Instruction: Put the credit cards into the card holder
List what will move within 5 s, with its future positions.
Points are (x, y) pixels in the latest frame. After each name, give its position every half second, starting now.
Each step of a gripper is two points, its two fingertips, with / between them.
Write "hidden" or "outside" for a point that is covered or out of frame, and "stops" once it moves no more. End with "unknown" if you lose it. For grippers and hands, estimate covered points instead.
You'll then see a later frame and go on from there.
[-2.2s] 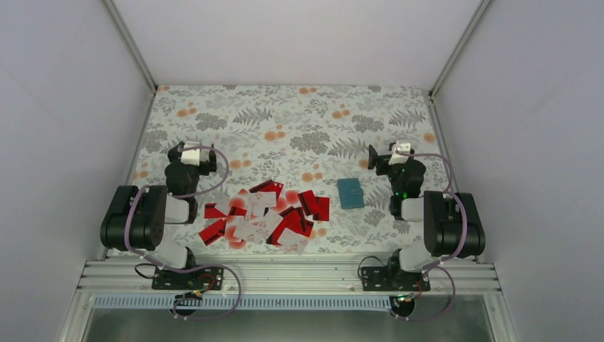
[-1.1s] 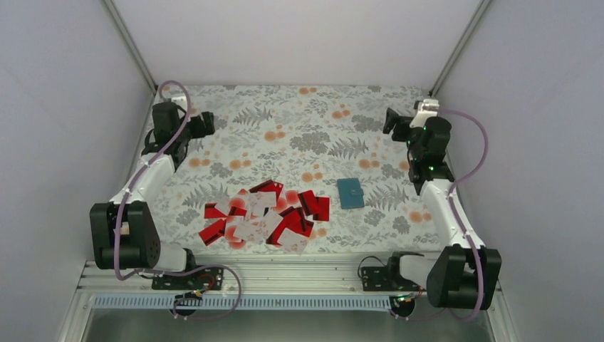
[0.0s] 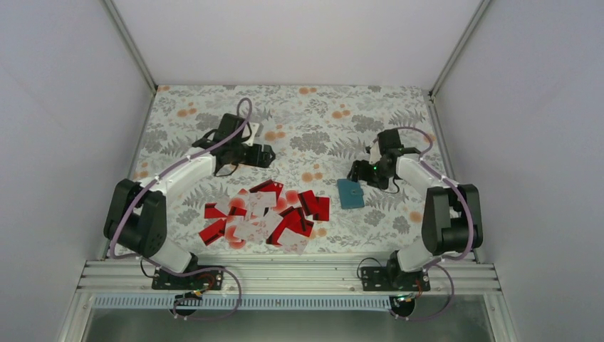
teal card holder: (350, 193) (348, 193) (341, 189) (332, 174) (324, 147) (318, 116) (318, 102) (315, 94) (310, 88) (309, 93) (309, 93)
robot's left gripper: (252, 153)/(275, 157) (266, 157)/(287, 163) (270, 151)/(291, 158) (284, 136)/(303, 140) (279, 119)/(296, 117) (293, 112)/(304, 110) (314, 104)/(315, 104) (314, 86)/(315, 86) (306, 88)/(307, 87) stops
robot's right gripper: (348, 178)/(368, 183) (351, 191)/(359, 193) (347, 187)/(351, 189) (340, 171)/(341, 171) (333, 143)/(334, 144) (330, 110)/(331, 111) (329, 100)/(331, 103) (335, 84)/(349, 94) (315, 104)/(334, 104) (324, 98)/(341, 96) (319, 92)/(333, 91)

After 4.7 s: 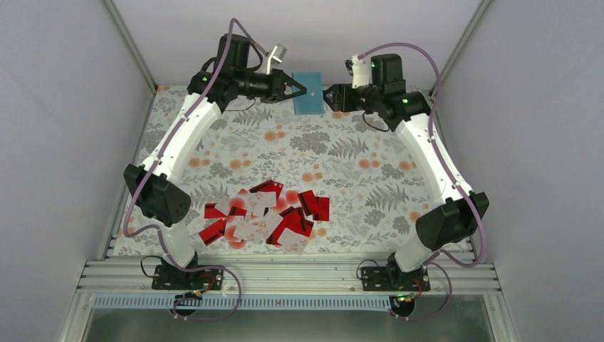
teal card holder: (308, 94) (310, 93) (311, 89) (315, 88) (321, 88) (323, 92) (319, 104) (315, 118) (312, 122) (311, 122) (309, 127)
robot's left gripper: (303, 92)/(305, 91) (305, 91)/(306, 91) (307, 85)/(307, 85) (311, 87)/(311, 87) (319, 87)/(319, 87) (319, 84)/(324, 85) (272, 92)/(294, 90) (291, 106)/(316, 110) (293, 125)/(313, 131) (293, 120)/(313, 129) (286, 117)/(307, 126)
robot's right gripper: (322, 95)/(339, 93) (326, 89)/(337, 90) (328, 89)/(334, 89) (329, 94)/(332, 93) (328, 96)/(329, 95) (327, 93)/(327, 93) (330, 104)/(332, 105) (316, 120)/(318, 121) (313, 125)/(315, 126) (311, 125)/(312, 127) (310, 130)/(312, 132)

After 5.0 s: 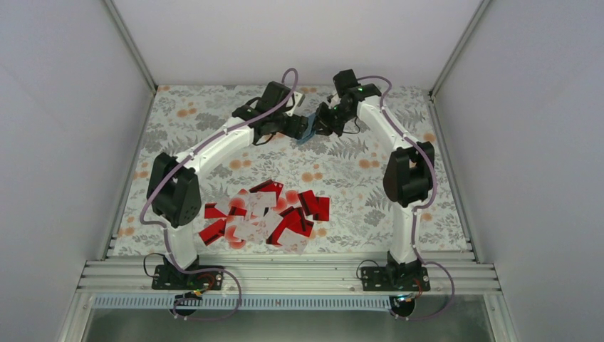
teal card holder: (309, 128) (308, 128) (306, 128) (300, 129) (294, 130) (291, 133) (292, 141) (294, 148) stops
robot's left gripper: (286, 117)/(307, 126) (289, 126)/(309, 136) (288, 121)/(308, 131) (277, 123)/(293, 128) (282, 133)/(289, 133) (285, 134)/(286, 134) (286, 146)/(287, 146) (281, 148)/(289, 145) (273, 138)/(281, 135) (255, 144)/(265, 143) (239, 165)/(251, 164)
robot's right gripper: (310, 130)/(312, 132) (309, 130)/(311, 132) (310, 132)/(311, 133) (308, 136)/(310, 138) (304, 135)/(305, 136) (299, 135)/(303, 138) (312, 141)/(324, 147) (311, 131)/(322, 136) (293, 133)/(299, 137) (279, 141)/(283, 144) (275, 137)/(280, 141)

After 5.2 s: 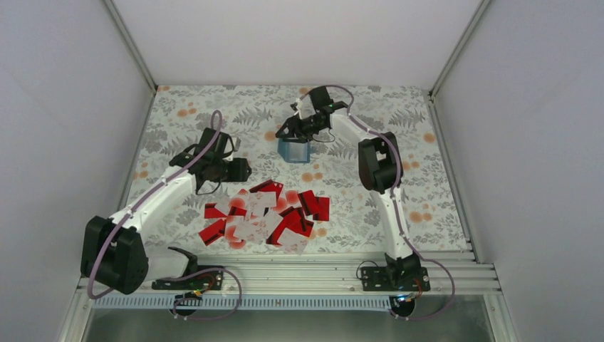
robot's left gripper: (234, 171)/(250, 171) (209, 170)/(239, 169) (202, 196)/(230, 182) (209, 226)/(224, 217) (230, 225)/(234, 223) stops
robot's right gripper: (276, 136)/(283, 140) (286, 95)/(304, 91) (313, 116)/(336, 115) (274, 187)/(293, 169) (256, 241)/(265, 211) (245, 240)/(251, 211) (239, 243)/(244, 213) (237, 243)/(242, 216) (253, 245)/(258, 219) (247, 239)/(252, 217) (246, 237)/(250, 221)

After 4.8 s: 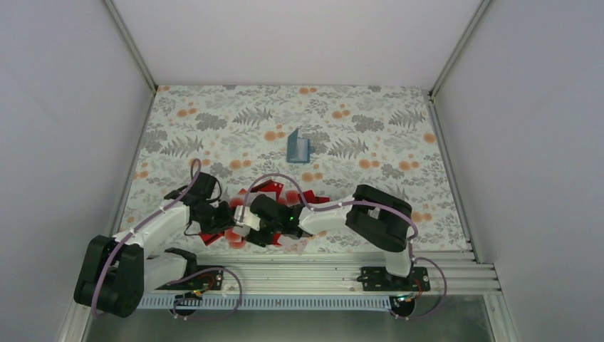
white floral credit card: (244, 229) (244, 229) (244, 227) (242, 207) (238, 178) (241, 164) (242, 156) (243, 154) (251, 151) stops
robot's left gripper: (231, 225)/(234, 224) (231, 223)/(234, 221) (222, 207)/(230, 202) (210, 191)/(224, 183) (216, 173)/(230, 166) (231, 157)/(240, 152) (239, 148)/(242, 146) stops
robot's right gripper: (246, 239)/(251, 219) (246, 237)/(250, 221) (246, 237)/(251, 221) (243, 220)/(251, 205) (240, 176)/(251, 166) (243, 160)/(254, 153) (243, 156)/(254, 149) (242, 155)/(254, 148) (257, 140)/(281, 130) (305, 135)/(320, 135) (308, 146)/(316, 146)

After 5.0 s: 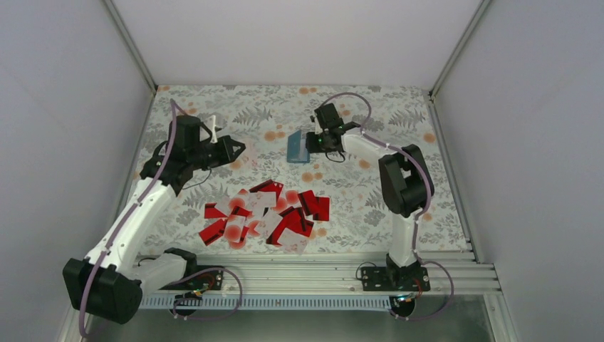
teal card holder: (298, 148) (294, 148) (290, 148) (286, 145) (282, 143) (280, 139) stops
white floral credit card: (248, 153) (254, 152) (261, 150) (269, 142) (273, 130) (275, 128) (274, 138) (271, 154) (268, 161) (267, 165) (266, 168)
robot's left gripper: (243, 146)/(244, 146) (250, 146)/(250, 146) (257, 141)/(258, 140) (268, 133)/(268, 133) (272, 122)/(273, 122) (275, 118)/(275, 118) (273, 125)/(273, 125) (268, 146)/(268, 145) (265, 154)/(266, 154) (264, 160)/(265, 159) (264, 159)/(265, 159)
robot's right gripper: (307, 145)/(314, 145) (291, 143)/(297, 143) (279, 143)/(285, 143) (273, 137)/(281, 136) (284, 129)/(292, 129) (289, 143)/(296, 144) (279, 152)/(287, 151) (283, 156)/(293, 156) (277, 142)/(293, 148) (275, 150)/(290, 155) (282, 154)/(283, 155)

